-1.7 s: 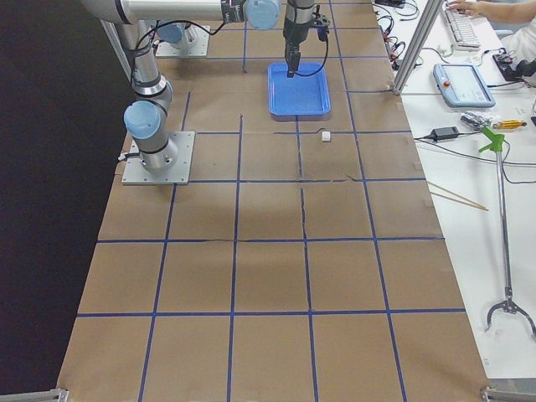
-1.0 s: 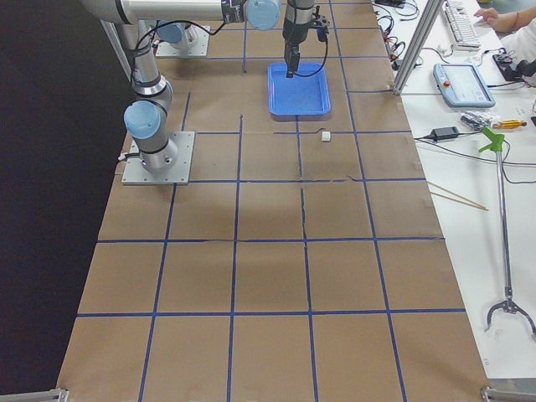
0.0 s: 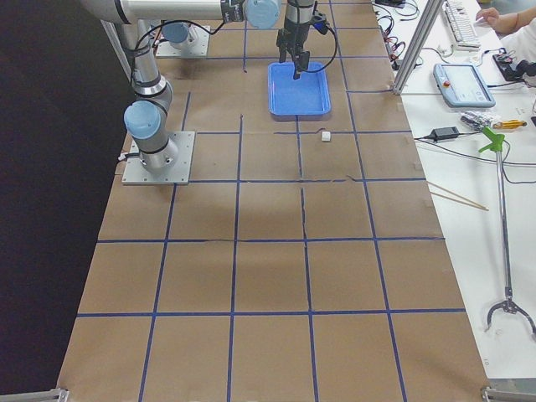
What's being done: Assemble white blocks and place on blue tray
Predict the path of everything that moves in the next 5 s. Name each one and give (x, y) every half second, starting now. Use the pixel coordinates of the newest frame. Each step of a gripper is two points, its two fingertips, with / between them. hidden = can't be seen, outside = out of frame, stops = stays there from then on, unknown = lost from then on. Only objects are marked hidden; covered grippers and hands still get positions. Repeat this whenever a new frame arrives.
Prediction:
white block: hidden hidden hidden hidden hidden hidden hidden (307, 43) (305, 50) (299, 65) (294, 79)
robot's left gripper: outside outside/(291, 1) (301, 9)/(300, 18) (304, 21)/(302, 30) (303, 28)/(300, 38) (303, 33)/(301, 37) (307, 30)/(304, 33) (311, 37)/(305, 39) (306, 55)/(299, 56) (298, 72)/(291, 71) (297, 83)/(290, 83)
robot's right gripper: (283, 63)/(295, 79) (288, 77)/(310, 85) (302, 91)/(328, 91) (313, 103)/(337, 101) (320, 119)/(343, 120) (318, 128)/(339, 129) (315, 133)/(336, 134) (313, 134)/(333, 136) (316, 134)/(331, 135) (323, 134)/(331, 134) (329, 129)/(337, 129)

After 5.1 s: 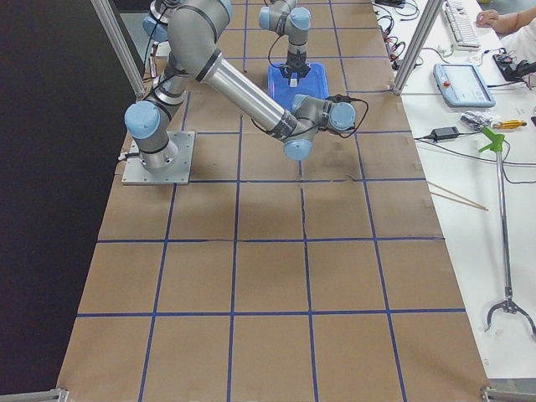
robot's left gripper: (296, 84)/(289, 84) (296, 86)/(289, 87) (302, 83)/(287, 84) (306, 52)/(290, 54) (302, 10)/(289, 16) outside/(293, 5) outside/(294, 4) outside stops
robot's right gripper: (330, 127)/(339, 127) (321, 107)/(330, 107) (306, 106)/(314, 106) (304, 108)/(312, 108) (300, 107)/(308, 107) (300, 89)/(308, 89) (296, 85)/(304, 85) (292, 90)/(299, 91) stops

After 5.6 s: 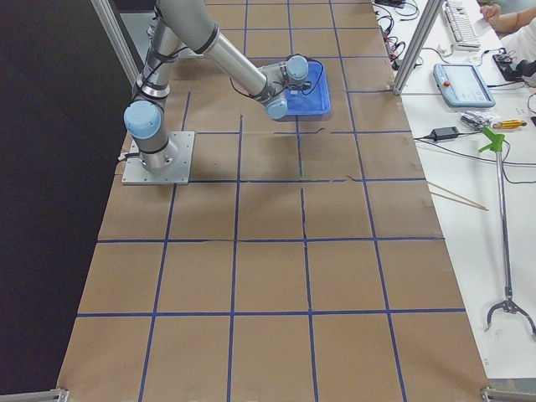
robot's right gripper: (290, 89)/(297, 90) (291, 89)/(298, 89) (290, 89)/(297, 90) (289, 89)/(297, 90) (289, 89)/(296, 90) (288, 89)/(296, 89) (288, 89)/(295, 89) (288, 89)/(296, 89) (287, 89)/(296, 89) (286, 88)/(299, 89) (292, 77)/(311, 80)

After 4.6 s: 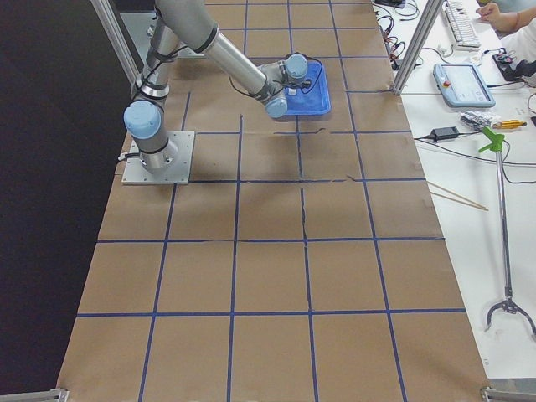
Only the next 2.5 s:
robot's right gripper: (286, 87)/(300, 88) (293, 76)/(312, 79) (293, 74)/(312, 83) (296, 74)/(309, 91) (289, 61)/(293, 79) (286, 52)/(283, 70)

